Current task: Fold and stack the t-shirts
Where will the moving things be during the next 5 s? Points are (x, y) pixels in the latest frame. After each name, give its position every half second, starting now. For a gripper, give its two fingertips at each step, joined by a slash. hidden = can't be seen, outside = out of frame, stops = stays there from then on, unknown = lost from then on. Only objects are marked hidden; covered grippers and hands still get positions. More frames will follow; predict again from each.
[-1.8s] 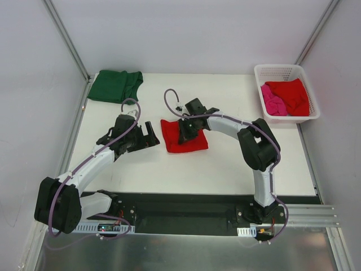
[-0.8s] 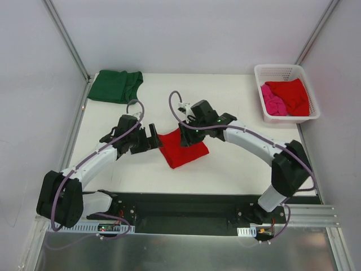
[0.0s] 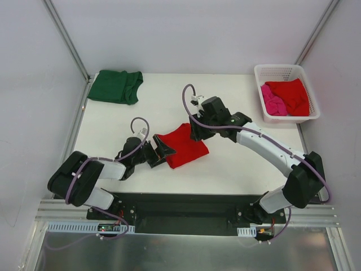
folded red t-shirt: (183, 146) (185, 145) (186, 143) (187, 130) (186, 118) (185, 107) (181, 105) (182, 105) (182, 106) (181, 111) (180, 118)
robot's left gripper: (165, 160)/(175, 152) (173, 158)/(177, 151) (175, 154)/(176, 154) (181, 139)/(181, 139) (171, 122)/(171, 122) (172, 112)/(173, 112) (165, 111)/(166, 111) (162, 112)/(176, 109) (166, 112)/(178, 108) (171, 113)/(176, 111) (172, 120)/(173, 120)
robot's right gripper: (191, 137)/(198, 134) (194, 136)/(201, 134) (197, 138)/(204, 136) (199, 141)/(206, 139) (201, 143)/(208, 141) (203, 146)/(210, 144) (202, 145)/(209, 144) (201, 144)/(208, 143) (203, 121)/(210, 121) (203, 120)/(211, 120) (206, 119)/(213, 119)

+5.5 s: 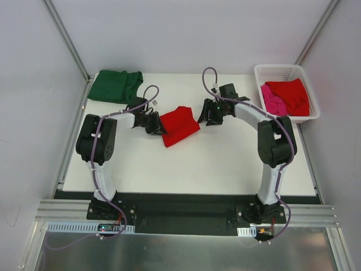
folded red t-shirt: (179, 126) (178, 128) (178, 129) (179, 129) (176, 124) (169, 116) (159, 107) (148, 99) (135, 90) (129, 88) (125, 86)
robot's left gripper: (166, 134)/(167, 134) (165, 136)/(166, 136) (165, 137)/(166, 136) (165, 136)/(166, 136) (163, 131)/(164, 131) (155, 106)/(156, 106) (145, 108)/(147, 108) (137, 96)/(138, 96) (122, 88)/(124, 89) (117, 86)/(118, 86) (114, 84)/(115, 84)
robot's right gripper: (199, 122)/(206, 124) (194, 117)/(203, 121) (186, 125)/(195, 129) (191, 132)/(203, 134) (191, 133)/(203, 135) (190, 134)/(202, 136) (190, 134)/(201, 136) (189, 134)/(200, 137) (189, 135)/(200, 138) stops

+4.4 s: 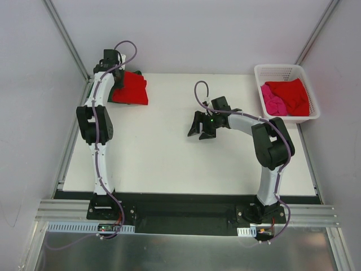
folded red t-shirt: (130, 89) (126, 86) (121, 79) (116, 75) (116, 84) (116, 86) stops
robot's left gripper: (118, 87)/(119, 88) (114, 84)/(116, 84) (110, 81)/(111, 81) (108, 72)/(109, 72) (105, 90)/(120, 87) (111, 95)/(126, 90) (114, 89)/(129, 82) (120, 106)/(132, 97) (121, 107)/(133, 98) (123, 109)/(138, 102) (118, 120)/(135, 115)
robot's right gripper: (189, 135)/(199, 138) (187, 135)/(197, 138) (186, 134)/(196, 138) (185, 134)/(196, 138) (185, 134)/(196, 138) (185, 135)/(196, 138) (186, 138)/(197, 141) (187, 139)/(197, 142) (187, 139)/(197, 142) (201, 132)/(217, 132) (221, 131)/(239, 132)

